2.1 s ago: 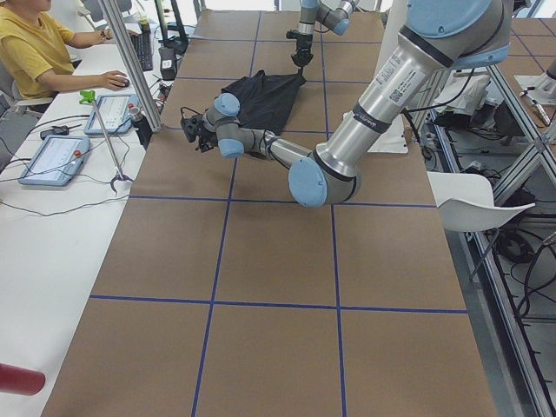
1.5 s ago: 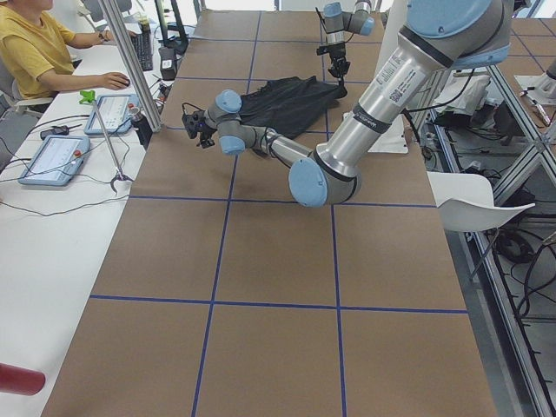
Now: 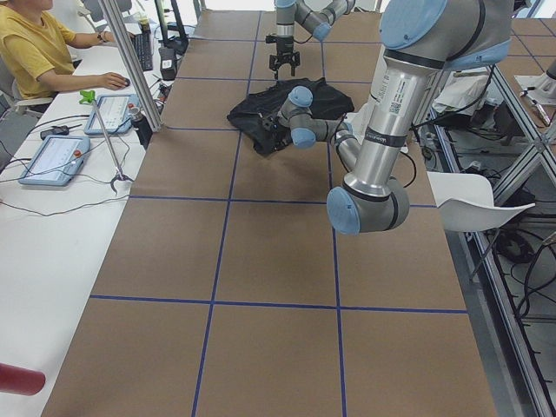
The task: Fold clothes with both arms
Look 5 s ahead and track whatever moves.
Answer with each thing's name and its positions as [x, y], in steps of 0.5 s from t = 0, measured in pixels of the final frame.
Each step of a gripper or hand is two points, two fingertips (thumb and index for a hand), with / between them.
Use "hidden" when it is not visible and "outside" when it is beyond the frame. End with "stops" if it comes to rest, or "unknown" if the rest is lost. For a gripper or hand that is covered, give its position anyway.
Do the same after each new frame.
black garment: [288, 111] [288, 111] [288, 111] [288, 111] [285, 112] [280, 113] [270, 115] [259, 118] stops
robot's left gripper: [272, 147]/[266, 135] [275, 156]/[269, 144] [271, 155]/[265, 143] [264, 156]/[259, 145] [257, 151]/[256, 150] [234, 143]/[234, 143] [197, 130]/[197, 130] [187, 125]/[187, 124] [176, 125]/[177, 110] [187, 142]/[189, 123] [198, 155]/[200, 135]
robot's right gripper: [278, 79]/[294, 76] [276, 80]/[292, 77] [277, 81]/[292, 77] [278, 81]/[293, 78] [278, 81]/[293, 78] [277, 81]/[292, 77] [275, 79]/[291, 76] [271, 78]/[287, 76] [264, 80]/[278, 79] [289, 101]/[298, 93] [307, 105]/[306, 92]

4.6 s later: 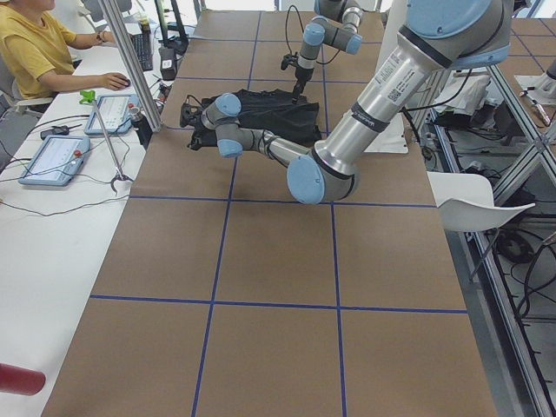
black garment: [257, 118] [257, 118] [257, 118] [257, 118] [258, 118] [262, 116] [266, 114] stops
hand on the right: [120, 76]/[129, 80] [120, 76]/[129, 80] [120, 76]/[129, 80] [120, 76]/[129, 80] [120, 76]/[129, 79] [120, 72]/[129, 74] [121, 68]/[128, 68] [119, 67]/[126, 66] [117, 67]/[124, 65] [118, 72]/[127, 74] [120, 76]/[129, 80]
robot's left gripper: [188, 144]/[191, 125] [198, 155]/[200, 135] [200, 156]/[202, 136] [201, 156]/[203, 136] [201, 156]/[203, 136] [202, 154]/[203, 134] [202, 154]/[203, 133] [202, 153]/[203, 133] [202, 150]/[203, 130] stops
robot's right gripper: [293, 103]/[300, 93] [308, 105]/[307, 93] [309, 108]/[307, 98] [308, 107]/[307, 100] [304, 102]/[304, 102] [305, 89]/[305, 89] [313, 91]/[313, 90] [308, 91]/[309, 81] [298, 89]/[299, 75] [272, 101]/[274, 87] [258, 95]/[259, 83]

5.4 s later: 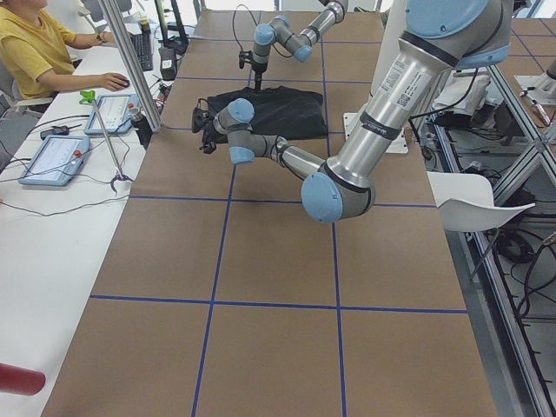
robot's left gripper: [202, 148]/[203, 127] [202, 148]/[203, 127] [202, 148]/[204, 127] [202, 147]/[203, 126] [202, 147]/[203, 126] [202, 146]/[203, 126] [203, 146]/[203, 125] [203, 145]/[203, 124] [228, 134]/[225, 112] [286, 132]/[279, 112] [320, 139]/[313, 121]
robot's right gripper: [259, 89]/[259, 76] [262, 86]/[272, 77] [280, 88]/[294, 85] [296, 91]/[309, 87] [305, 96]/[316, 92] [307, 97]/[317, 93] [311, 96]/[312, 95] [311, 94]/[312, 94] [317, 90]/[317, 90] [323, 91]/[323, 91] [323, 91]/[324, 91]

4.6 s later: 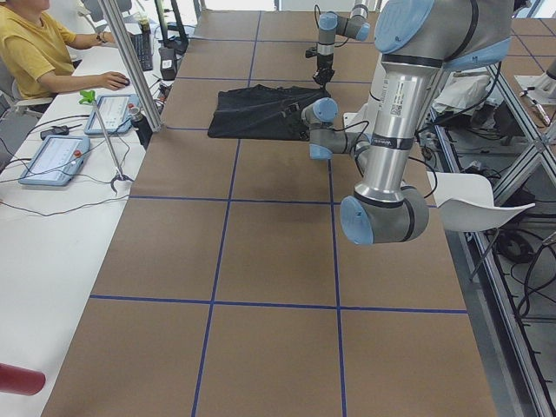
black garment: [270, 113] [270, 113] [270, 113] [270, 113] [270, 113] [270, 113] [268, 113] [267, 112] [262, 112] [255, 111] [248, 110]
robot's left gripper: [293, 133]/[286, 113] [323, 139]/[315, 122] [333, 139]/[326, 123] [332, 139]/[326, 126] [331, 137]/[326, 125] [327, 131]/[326, 130] [326, 121]/[326, 120] [329, 109]/[329, 109] [297, 100]/[297, 100] [255, 109]/[255, 109] [223, 122]/[221, 118]
robot's right gripper: [323, 91]/[323, 91] [323, 91]/[324, 91] [322, 91]/[323, 91] [322, 91]/[322, 91] [322, 90]/[322, 90] [321, 90]/[322, 90] [321, 89]/[321, 89] [319, 80]/[320, 80] [297, 73]/[297, 73] [262, 75]/[262, 75] [235, 85]/[238, 84]

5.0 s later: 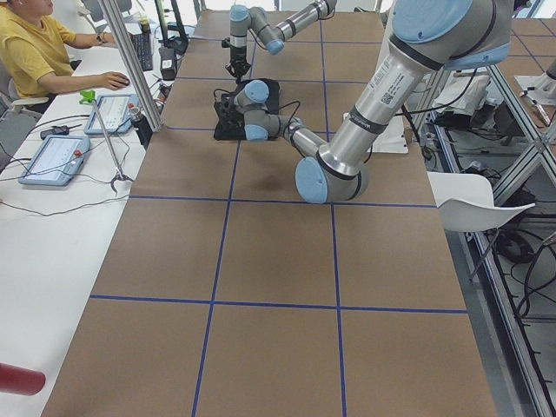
robot's left gripper: [224, 121]/[222, 118] [206, 132]/[200, 113] [196, 143]/[197, 122] [187, 186]/[203, 169] [204, 240]/[223, 219] [221, 257]/[239, 232] [221, 262]/[238, 237] [221, 261]/[238, 236] [229, 263]/[244, 236] stops
robot's right gripper: [236, 85]/[238, 84] [218, 80]/[230, 78] [215, 66]/[226, 61] [237, 34]/[238, 24] [265, 20]/[264, 11] [272, 16]/[270, 7] [274, 17]/[272, 8] stops

